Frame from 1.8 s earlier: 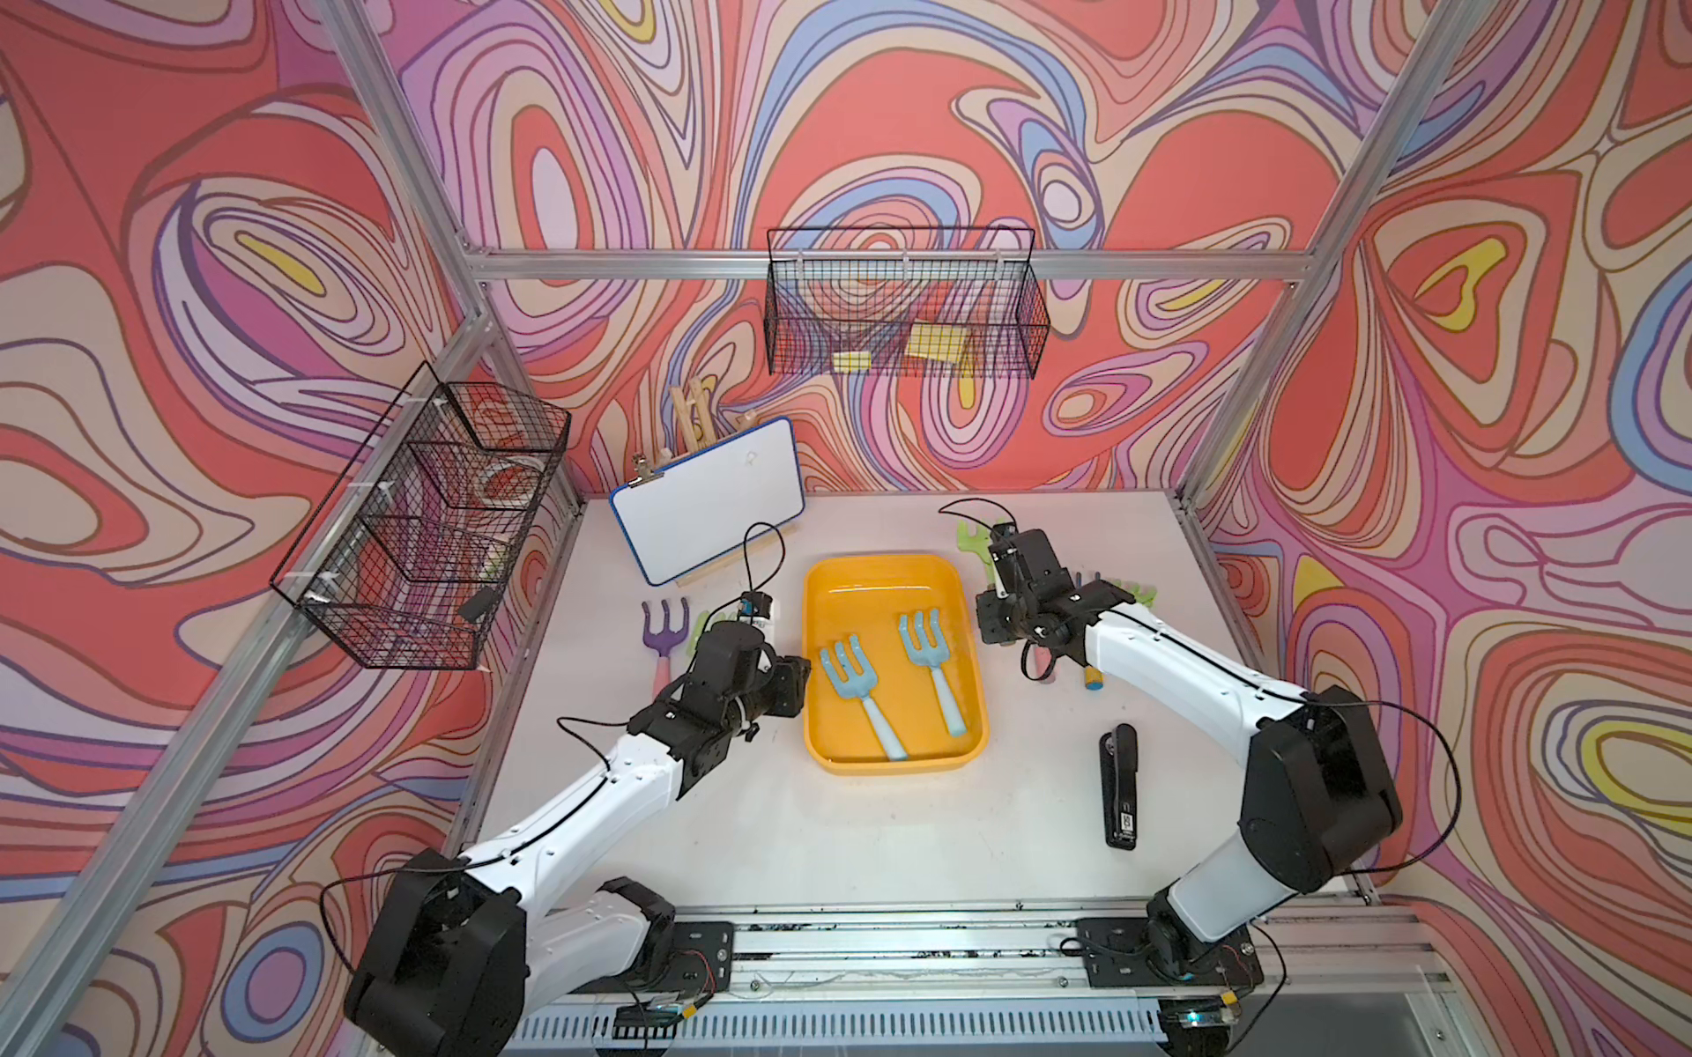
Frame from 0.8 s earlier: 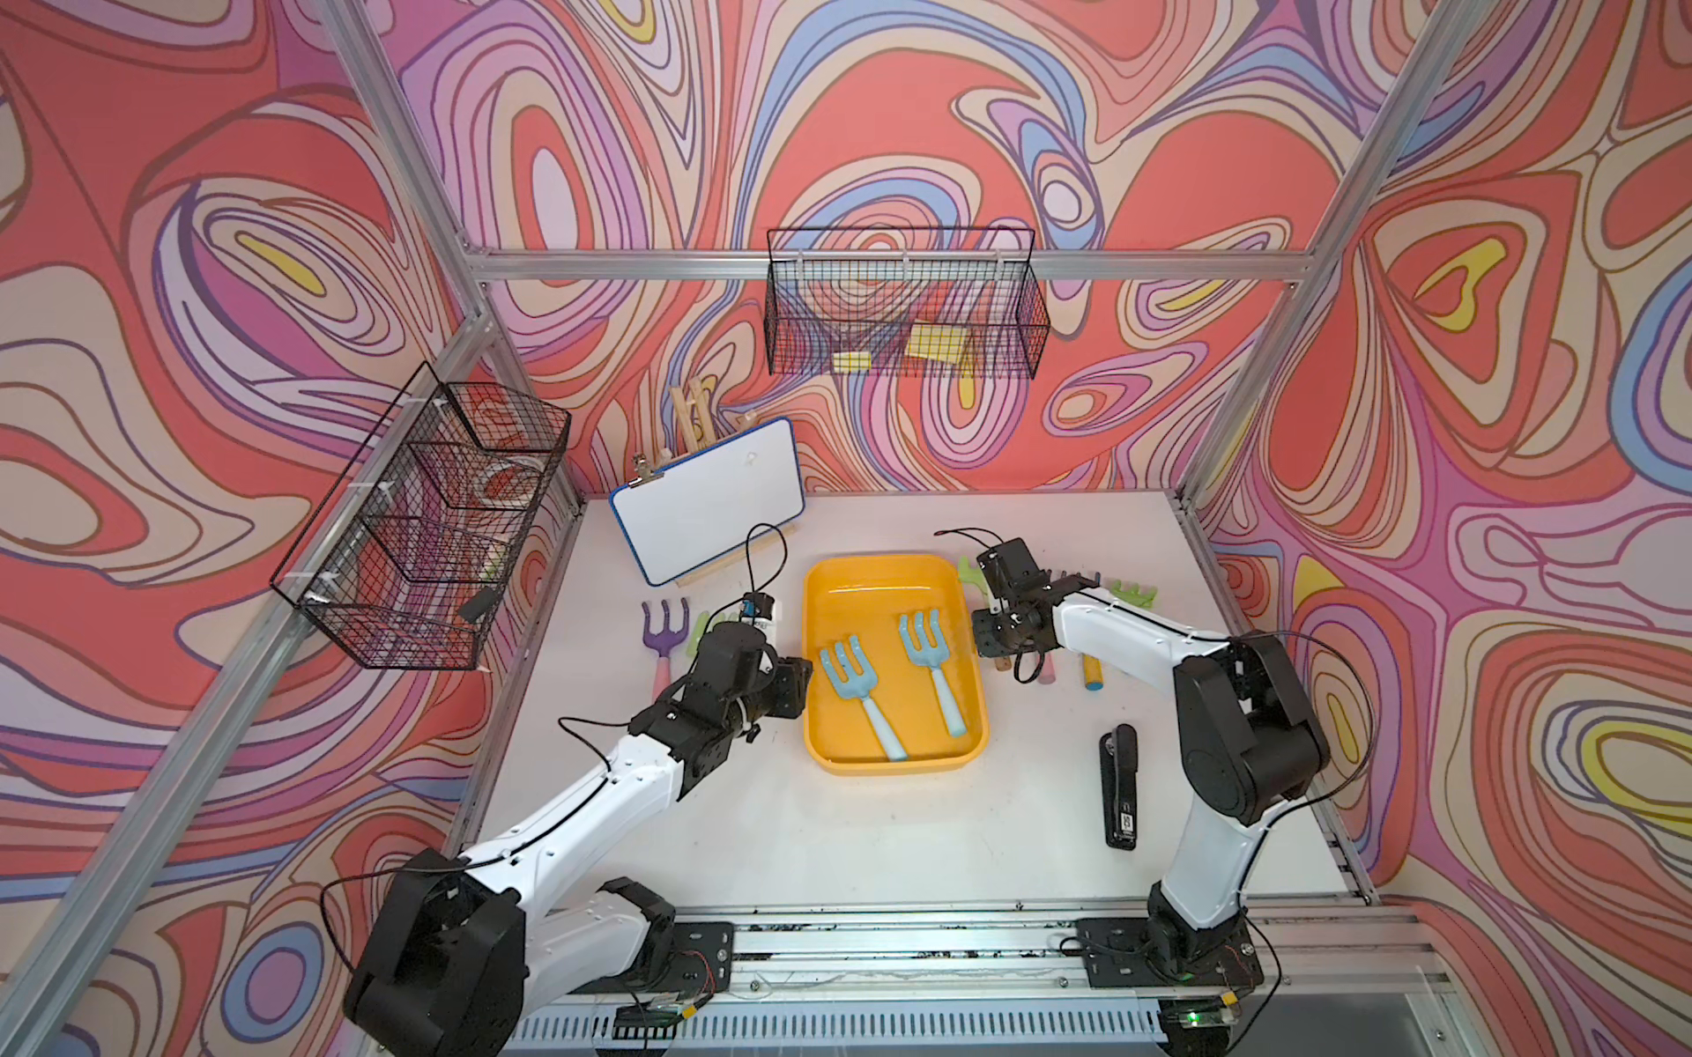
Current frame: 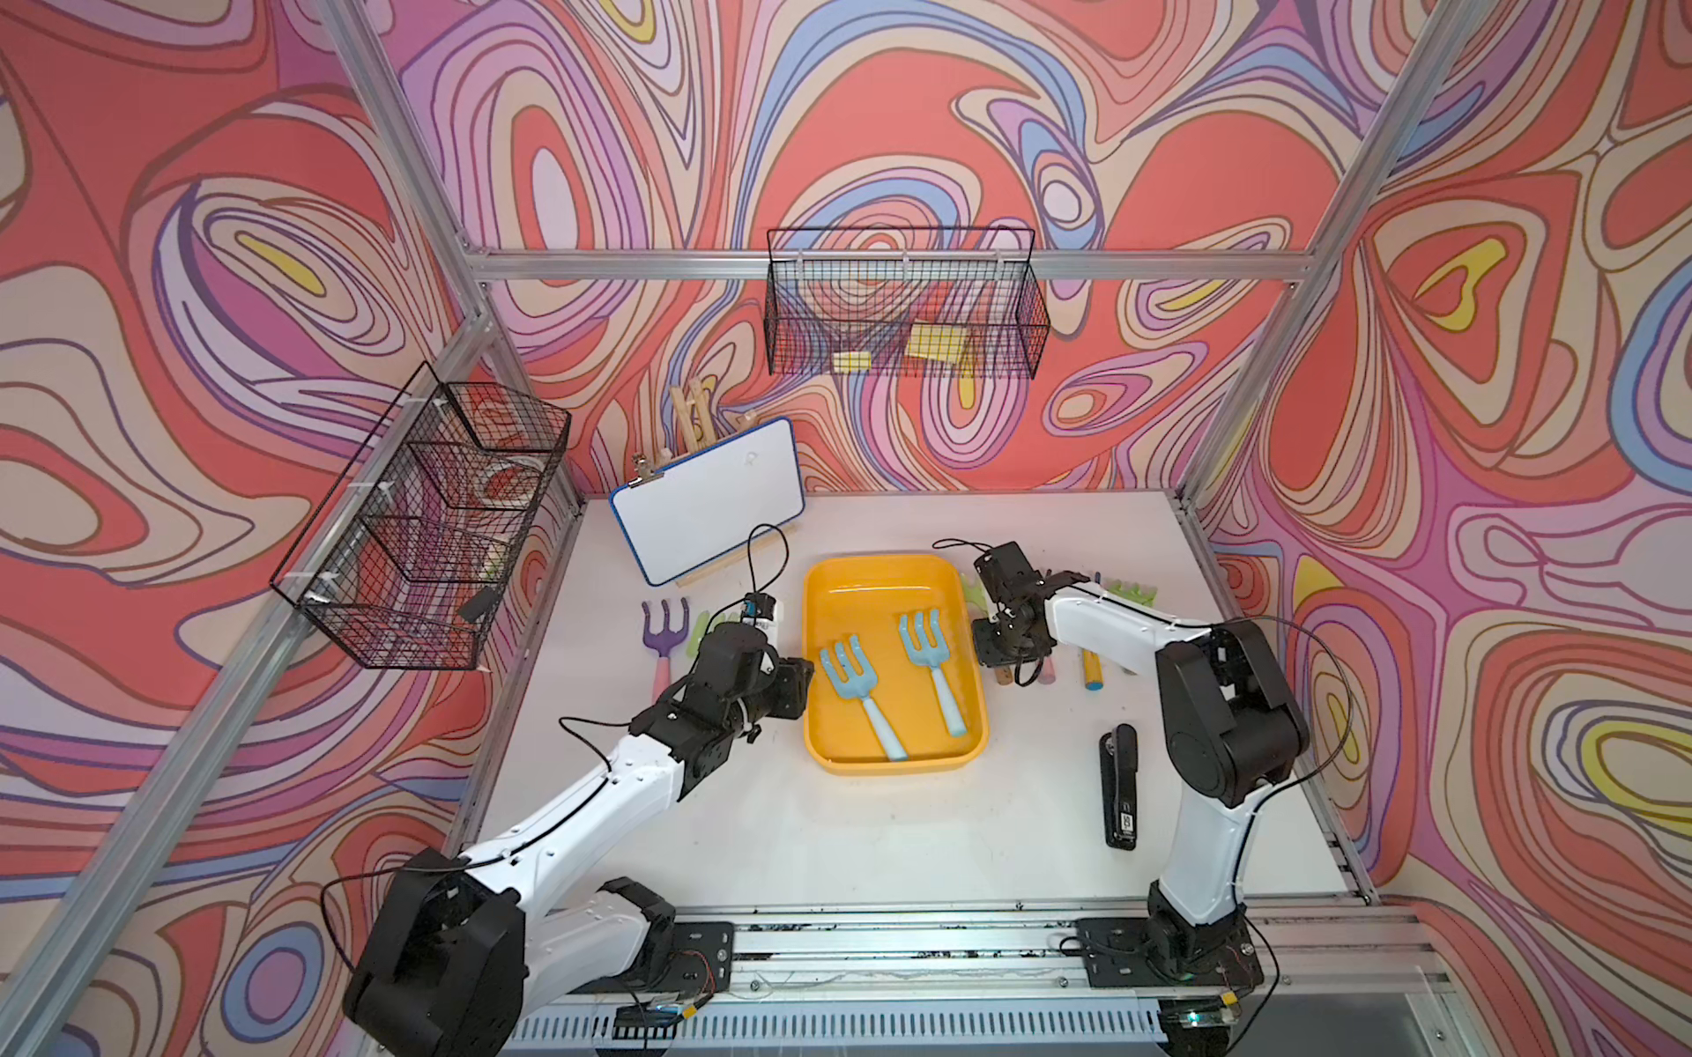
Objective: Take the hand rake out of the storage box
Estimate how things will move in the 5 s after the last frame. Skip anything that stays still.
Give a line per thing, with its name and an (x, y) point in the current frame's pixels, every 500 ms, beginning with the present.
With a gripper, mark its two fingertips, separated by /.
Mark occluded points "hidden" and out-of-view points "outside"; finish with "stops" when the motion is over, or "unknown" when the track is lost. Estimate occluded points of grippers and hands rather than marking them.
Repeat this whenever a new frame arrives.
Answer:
robot's right gripper: (989, 654)/(1005, 652) (990, 659)/(1010, 656) (980, 657)/(1023, 651) (945, 622)/(985, 612) (926, 647)/(957, 635) (924, 664)/(951, 653) (922, 684)/(947, 673) (915, 681)/(927, 675) (904, 678)/(928, 666) (910, 689)/(937, 675) (918, 689)/(930, 683)

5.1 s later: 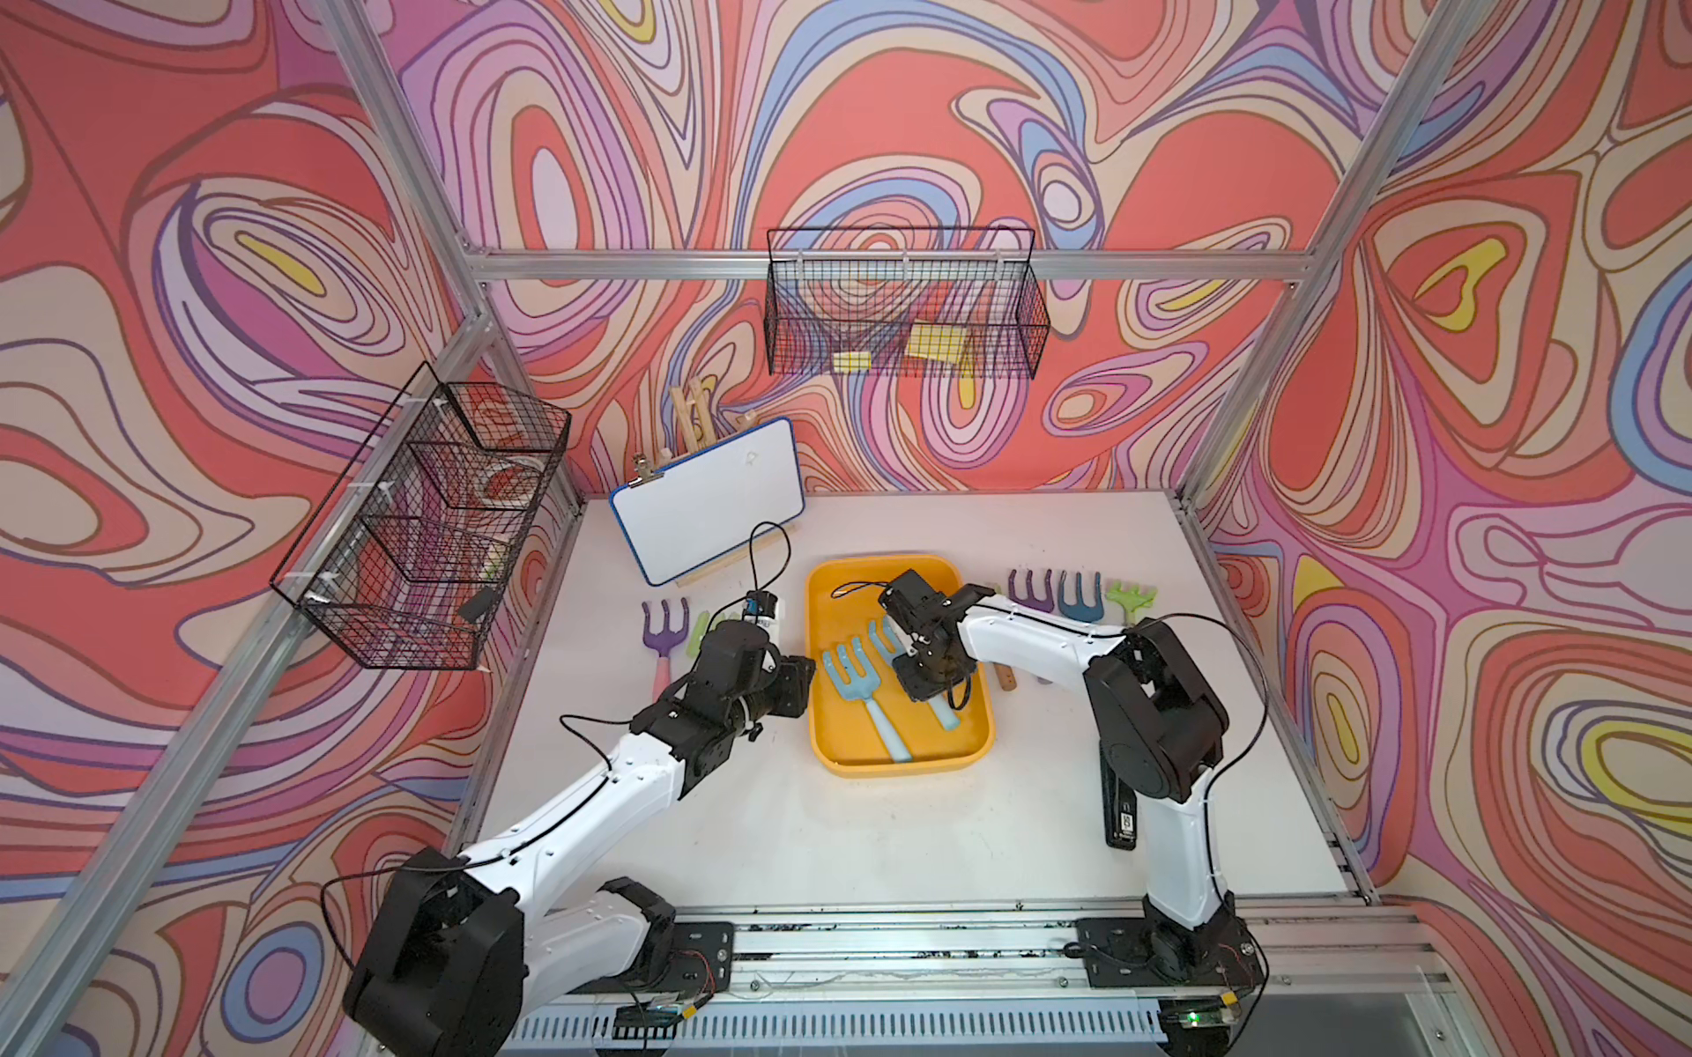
light blue hand rake: (915, 671) (919, 652) (939, 633) (985, 646) (1028, 694) (1039, 724) (1035, 733) (1030, 737) (1025, 741) stops
robot's right gripper: (918, 689)/(931, 682) (920, 667)/(933, 661) (937, 643)/(951, 638) (993, 665)/(1008, 661) (1040, 716)/(1057, 713) (1042, 740)/(1059, 738) (1036, 749)/(1052, 747) (1029, 759)/(1044, 757) (1023, 762)/(1039, 759) stops

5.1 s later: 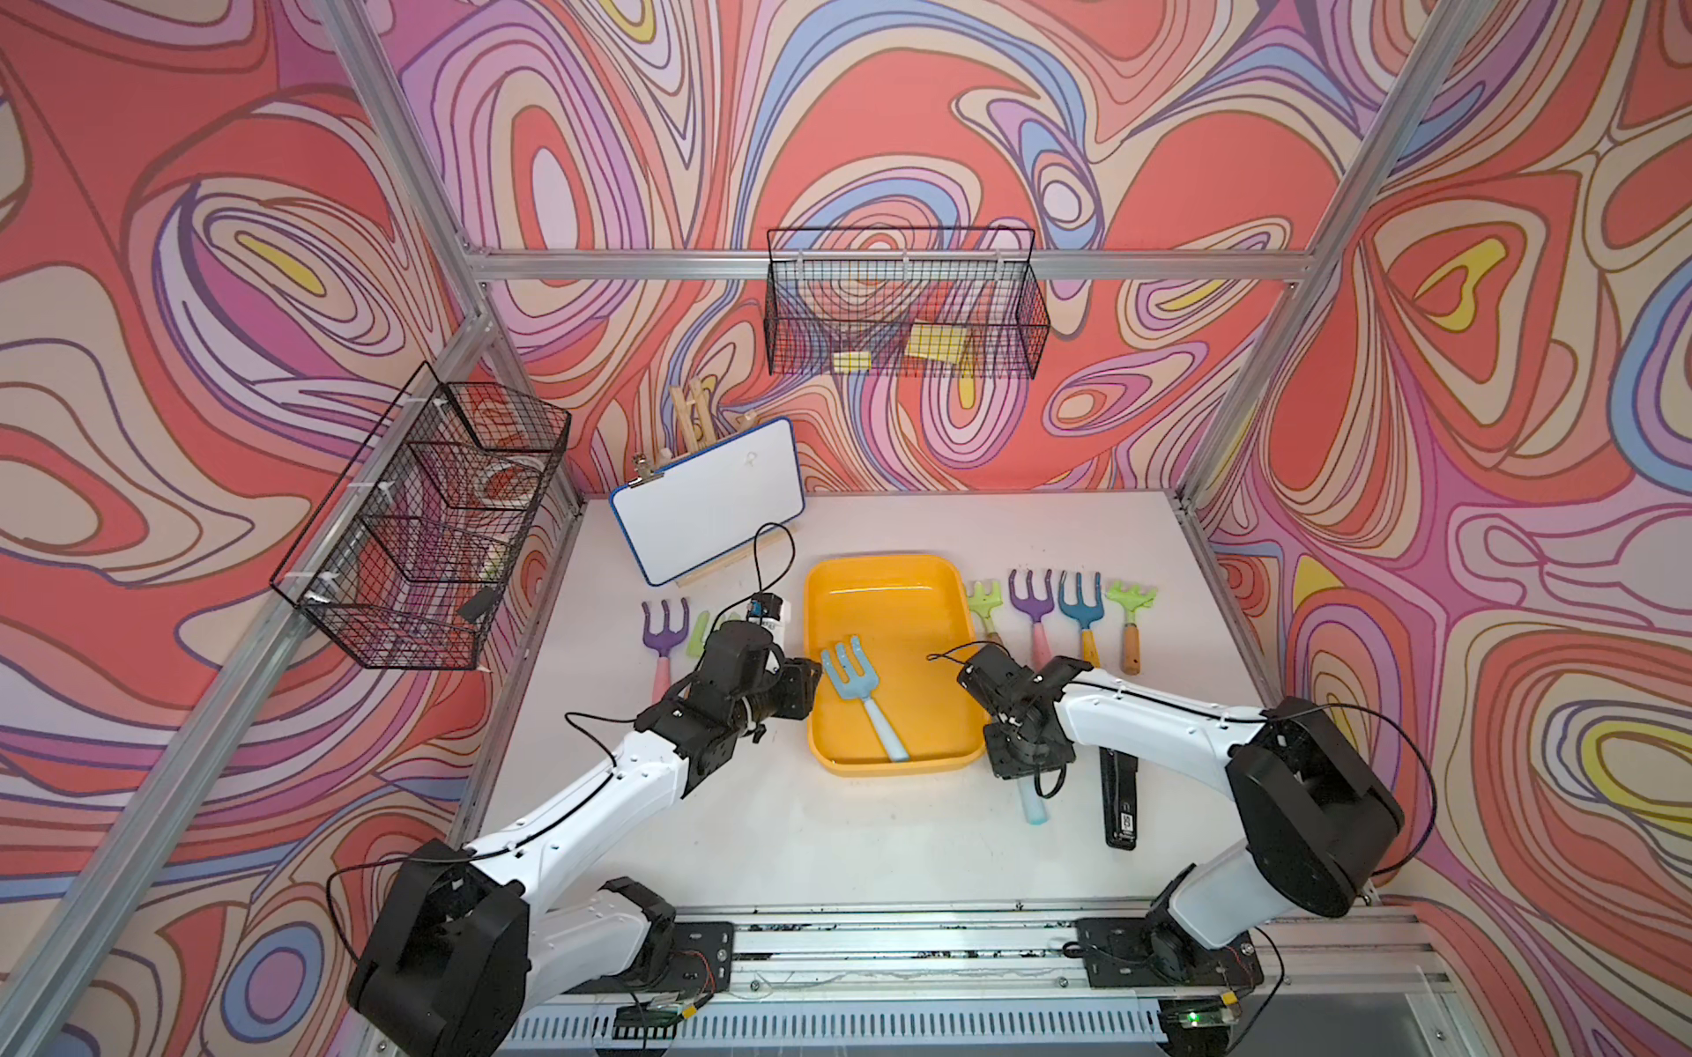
light blue hand rake: (862, 695) (862, 695) (862, 695) (862, 695) (863, 696) (864, 698) (867, 698) (876, 681) (873, 664) (867, 647) (849, 690)
robot's left gripper: (794, 667)/(821, 669) (792, 666)/(820, 668) (790, 664)/(818, 666) (786, 661)/(813, 664) (784, 660)/(812, 662) (783, 658)/(810, 660) (783, 658)/(810, 660) (782, 659)/(809, 661) (768, 658)/(795, 660) (751, 657)/(779, 658) (716, 645)/(749, 643)
robot's right gripper: (1010, 764)/(1034, 759) (994, 744)/(1047, 735) (966, 684)/(1022, 673) (900, 698)/(938, 680) (874, 728)/(912, 703) (875, 735)/(906, 713) (881, 726)/(895, 717) (884, 706)/(898, 698) (900, 689)/(915, 682) (878, 680)/(892, 674) (864, 724)/(877, 715)

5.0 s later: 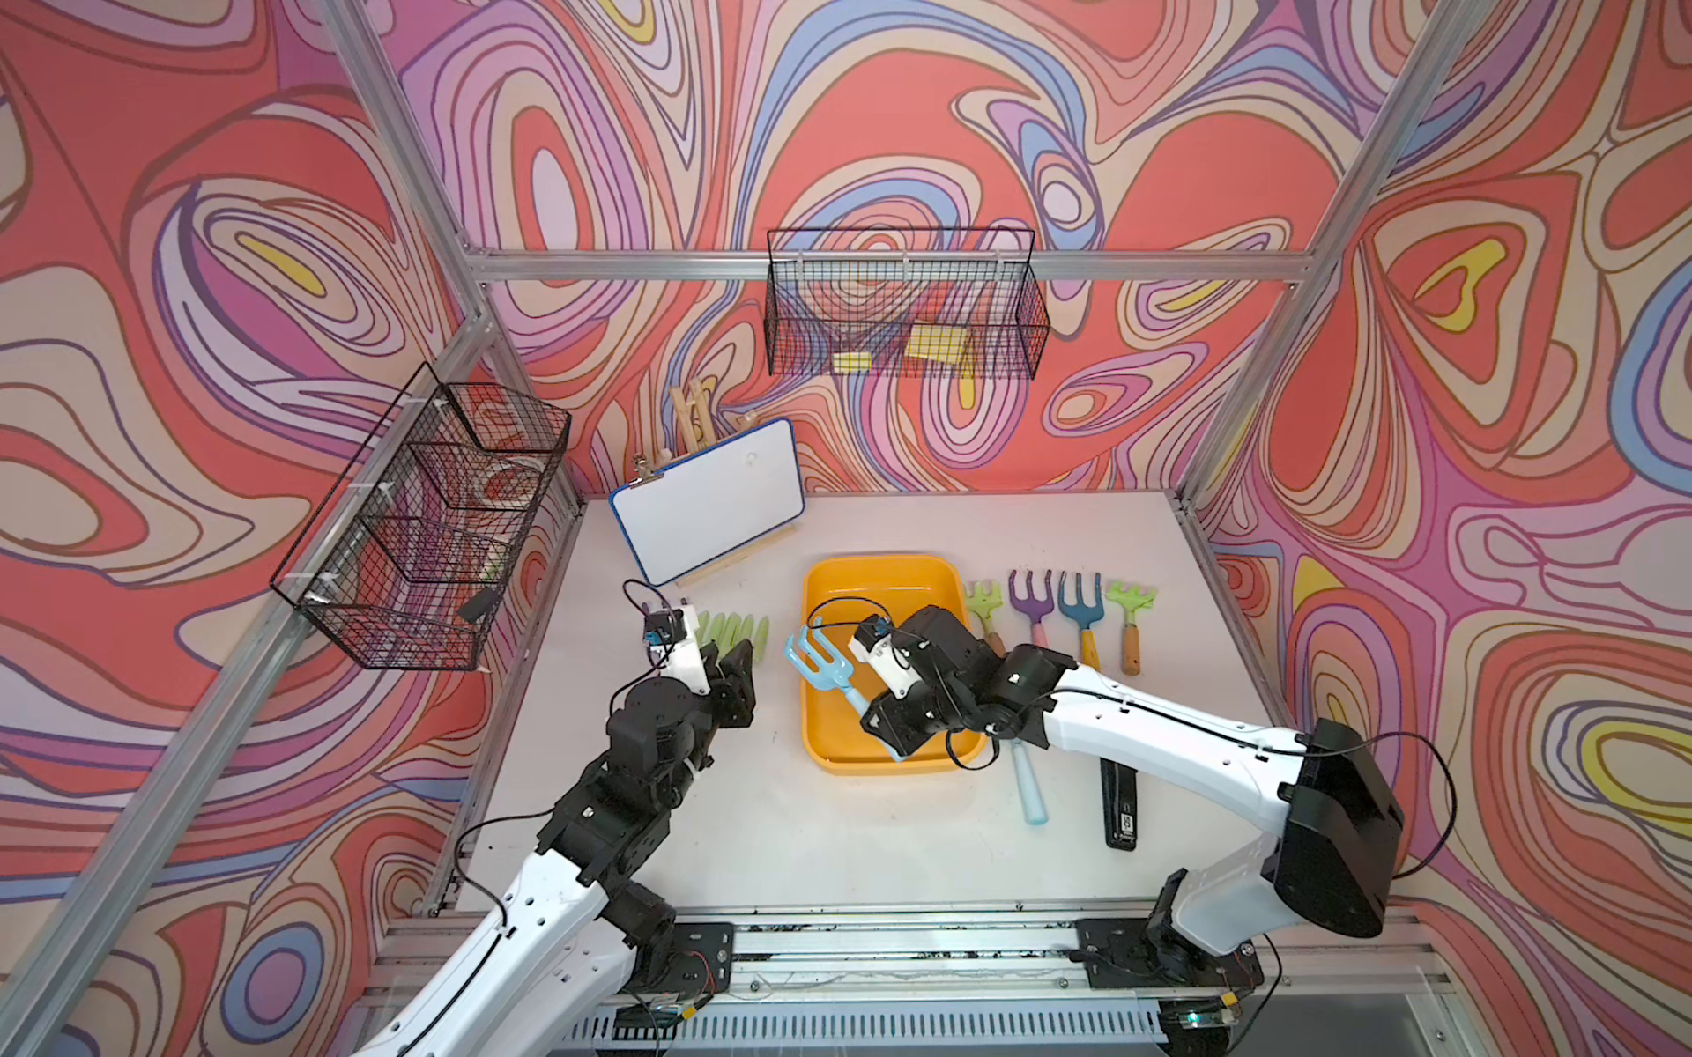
light blue hand rake: (849, 690) (838, 702) (821, 725) (790, 767) (776, 787) (779, 788) (795, 768) (800, 757) stops
robot's left gripper: (717, 645)/(750, 643) (664, 633)/(697, 625) (628, 638)/(659, 626) (619, 647)/(647, 634) (622, 648)/(649, 635) (631, 647)/(658, 634) (638, 650)/(665, 637) (643, 652)/(671, 639) (644, 655)/(674, 641) (631, 643)/(671, 629) (643, 663)/(688, 657)
robot's right gripper: (864, 724)/(877, 714) (864, 736)/(876, 724) (848, 755)/(858, 742) (825, 806)/(833, 790) (808, 823)/(816, 807) (810, 821)/(818, 805) (821, 794)/(831, 780) (827, 782)/(838, 769) (820, 795)/(846, 760) (839, 703)/(892, 652) (999, 554)/(1068, 542)

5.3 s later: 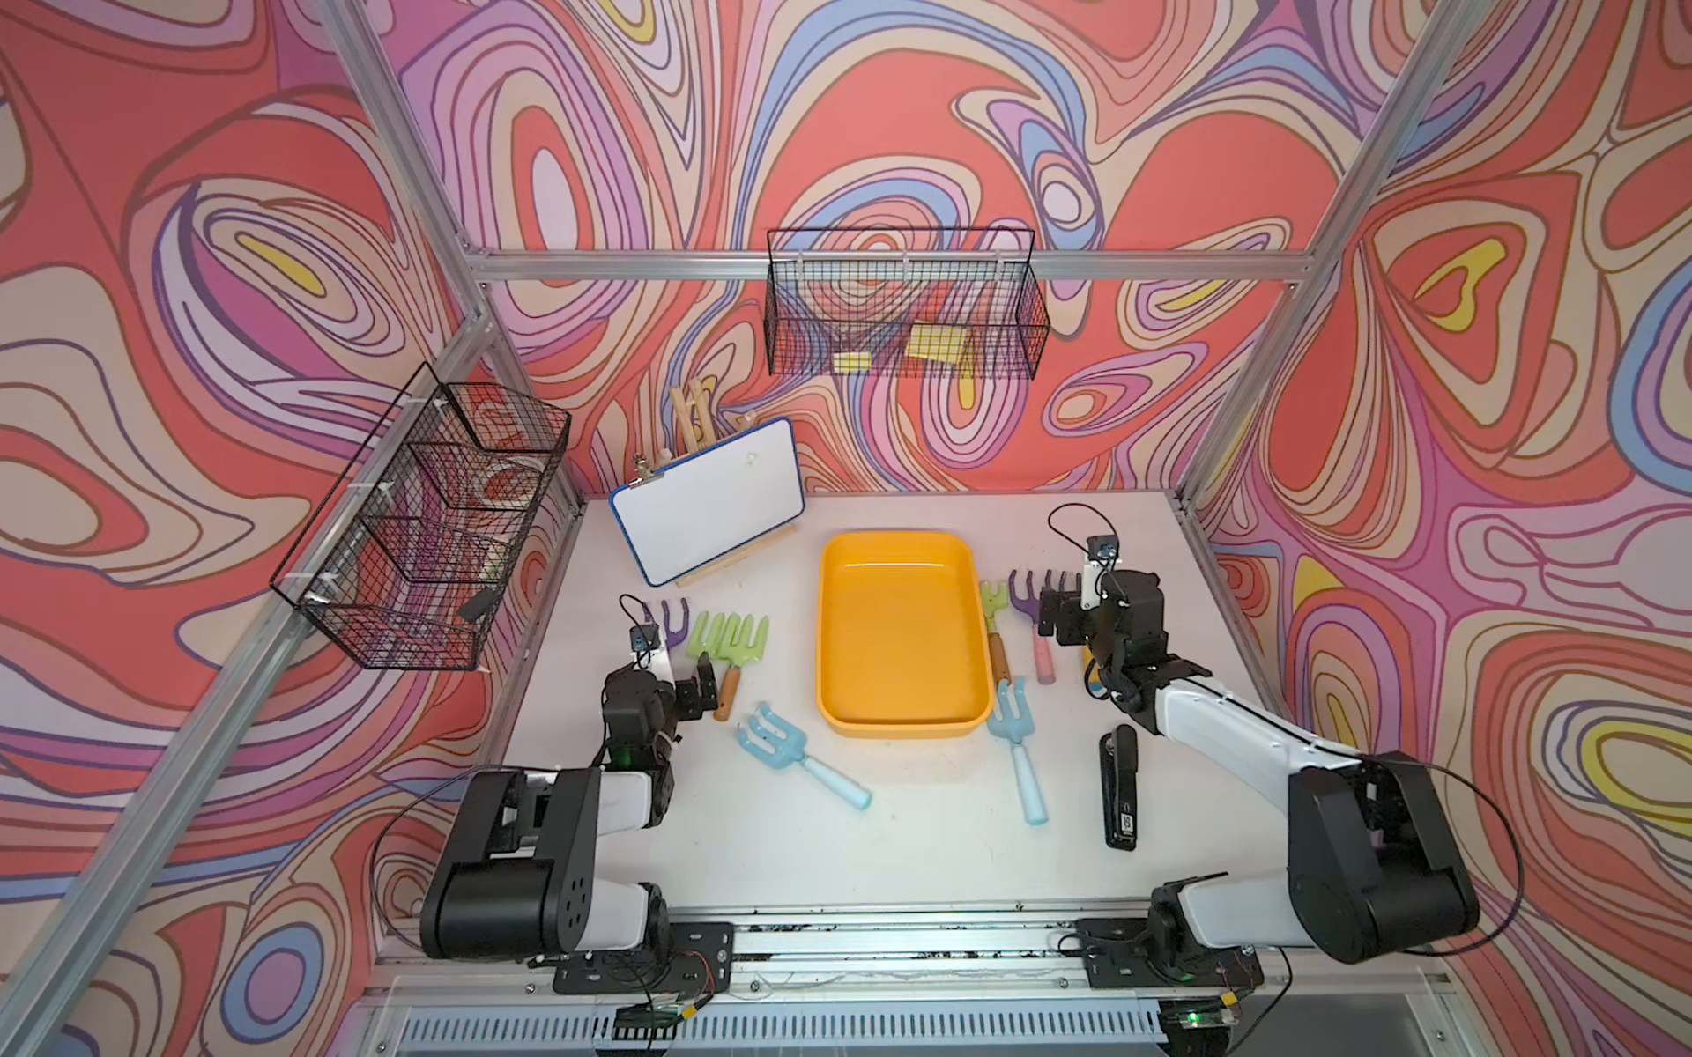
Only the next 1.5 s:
robot's right gripper: (1044, 589)/(1109, 585) (1068, 616)/(1128, 620) stops

